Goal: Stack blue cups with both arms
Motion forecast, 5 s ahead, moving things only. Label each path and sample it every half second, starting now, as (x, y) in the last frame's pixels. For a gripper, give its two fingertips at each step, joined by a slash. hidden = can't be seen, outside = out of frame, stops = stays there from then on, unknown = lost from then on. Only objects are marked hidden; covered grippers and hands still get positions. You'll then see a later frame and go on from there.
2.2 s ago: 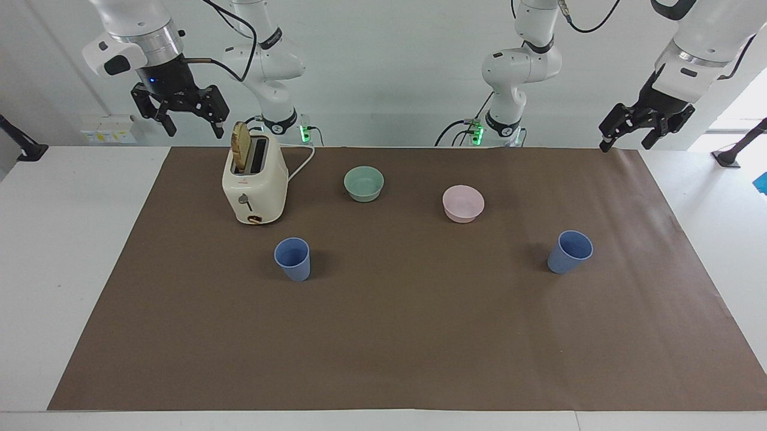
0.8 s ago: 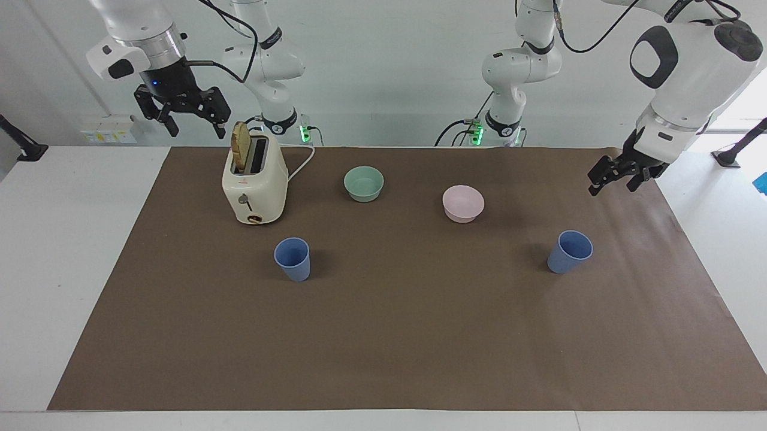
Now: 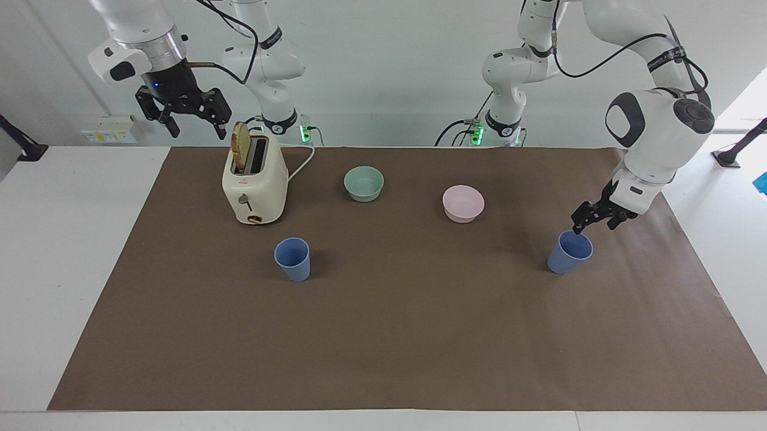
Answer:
blue cup: (570, 251) (570, 251) (570, 251) (570, 251) (566, 243) (517, 238) (459, 236) (430, 241) (424, 250) stops
robot's left gripper: (579, 232)/(611, 228) (582, 238)/(613, 233) (574, 243)/(604, 238) (576, 247)/(585, 246) (586, 242)/(587, 242) (531, 239)/(533, 239) (467, 234)/(468, 234) (439, 245)/(441, 245) (435, 248)/(437, 248) (425, 248)/(448, 246) (430, 243)/(463, 241)
robot's right gripper: (178, 134)/(221, 137) (178, 134)/(221, 136) (178, 134)/(221, 136) (179, 133)/(221, 135) (179, 134)/(222, 136) (179, 133)/(222, 135) (179, 133)/(222, 135) (179, 133)/(222, 135) (179, 133)/(222, 135) (179, 132)/(222, 134) (184, 153)/(227, 155)

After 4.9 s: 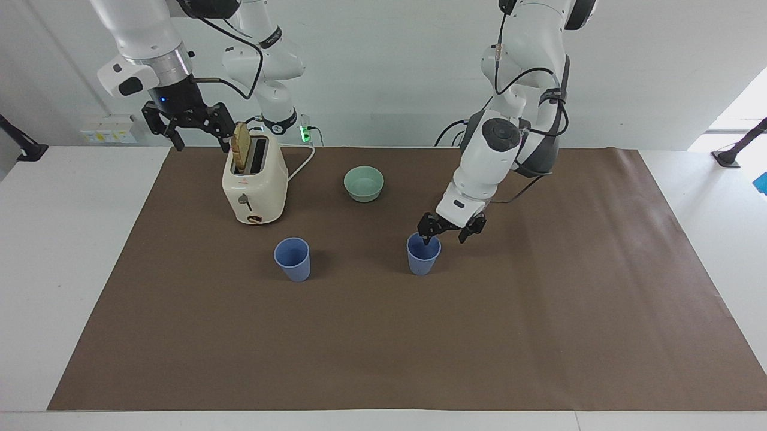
blue cup: (292, 259) (292, 259) (292, 259) (292, 259) (292, 259) (292, 259) (294, 249) (307, 223) (348, 207) (388, 206) (412, 217)
robot's left gripper: (427, 245)/(460, 243) (490, 224)/(526, 221) (563, 202)/(602, 196) (590, 167)/(632, 163) stops
robot's right gripper: (183, 147)/(225, 149) (212, 203)/(254, 203) (244, 246)/(283, 242) (253, 258)/(288, 252) (263, 261)/(281, 258) (276, 259)/(278, 259) (277, 253)/(279, 253) (280, 220)/(282, 220) (332, 204)/(334, 204) (372, 202)/(374, 201) (398, 215)/(400, 215)

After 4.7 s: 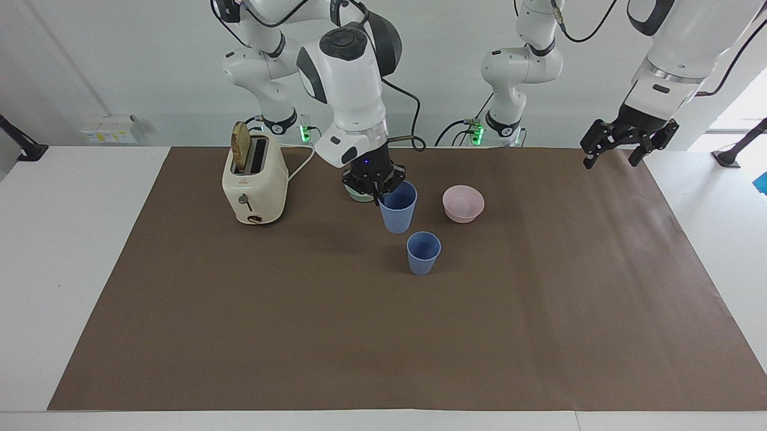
blue cup: (398, 207) (418, 222) (423, 227) (425, 232) (425, 236) (427, 237) (426, 237) (424, 239) (422, 244) stops
robot's right gripper: (380, 204)/(382, 204) (399, 218)/(402, 218) (407, 225)/(409, 224) (406, 230)/(408, 230) (408, 233)/(410, 233) (409, 234)/(411, 234) (408, 234)/(411, 234) (407, 234)/(409, 234) (400, 237)/(418, 236) (387, 230)/(425, 229) (340, 226)/(381, 226)

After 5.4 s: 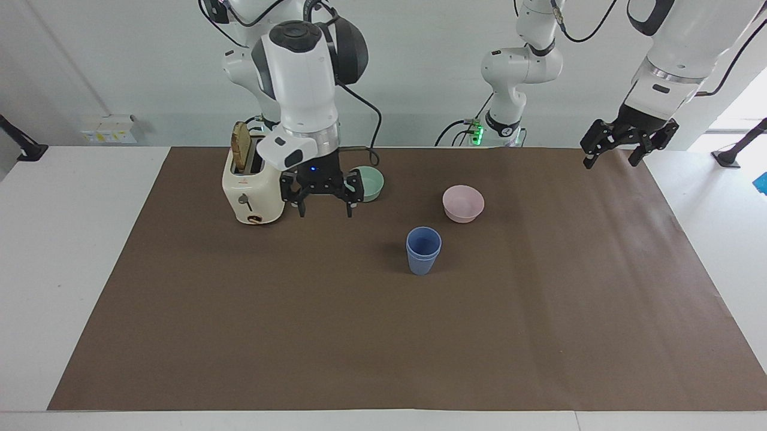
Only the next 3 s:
robot's right gripper: (304, 214)/(347, 215) (236, 167)/(282, 171) (190, 124)/(233, 131) (163, 128)/(206, 133) stops

